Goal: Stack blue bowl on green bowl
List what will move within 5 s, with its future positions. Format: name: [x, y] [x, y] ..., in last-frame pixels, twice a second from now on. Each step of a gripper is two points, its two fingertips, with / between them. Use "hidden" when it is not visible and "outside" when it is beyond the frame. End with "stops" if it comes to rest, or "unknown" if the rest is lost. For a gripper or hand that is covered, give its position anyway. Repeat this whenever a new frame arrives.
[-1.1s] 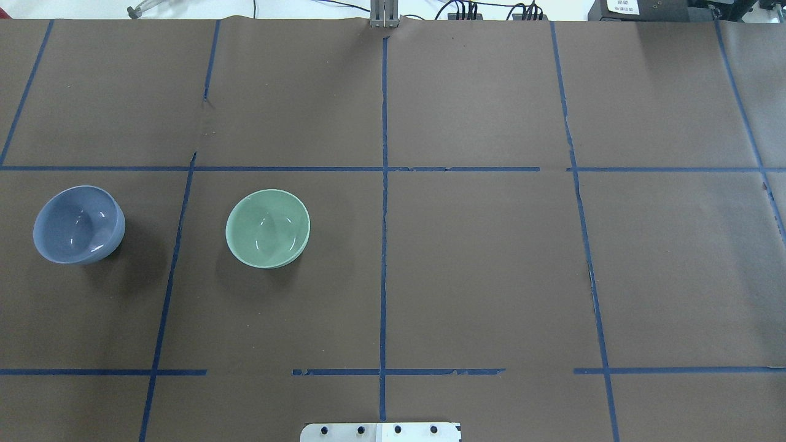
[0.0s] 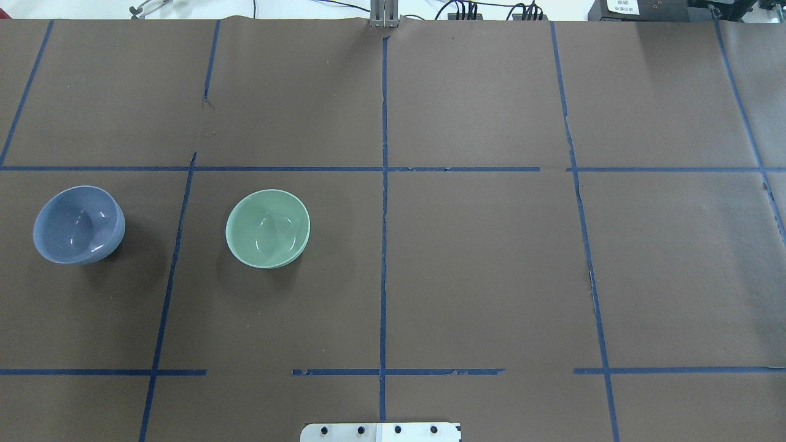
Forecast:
blue bowl: [79, 225] [79, 225] [79, 225] [76, 223] [55, 208] [34, 194] [108, 188] [197, 184] [225, 194] [242, 206] [259, 219]
black robot gripper: outside [26, 209]/[12, 211] [52, 232]/[37, 235] [55, 241]/[43, 243] outside outside outside [174, 198]/[163, 200] [190, 208]/[180, 210] [209, 219]/[199, 222] [227, 231]/[219, 233]

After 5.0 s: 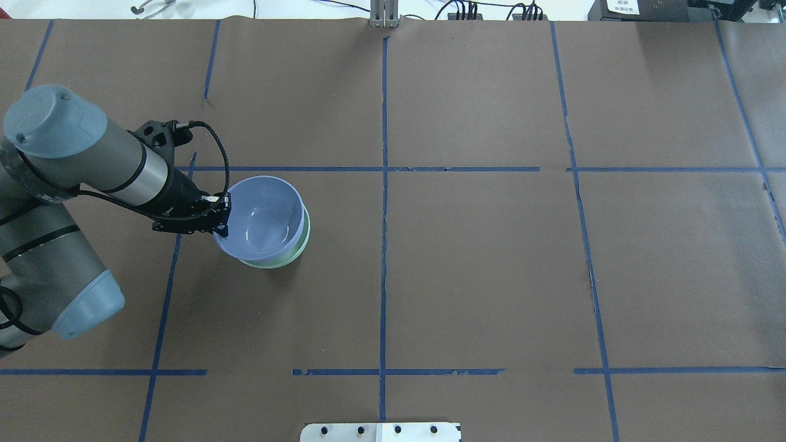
black robot gripper: [227, 231]/[219, 233] [220, 216]/[209, 217] [212, 200]/[200, 201] [152, 181]/[139, 182] [23, 156]/[11, 158] outside outside outside outside outside outside

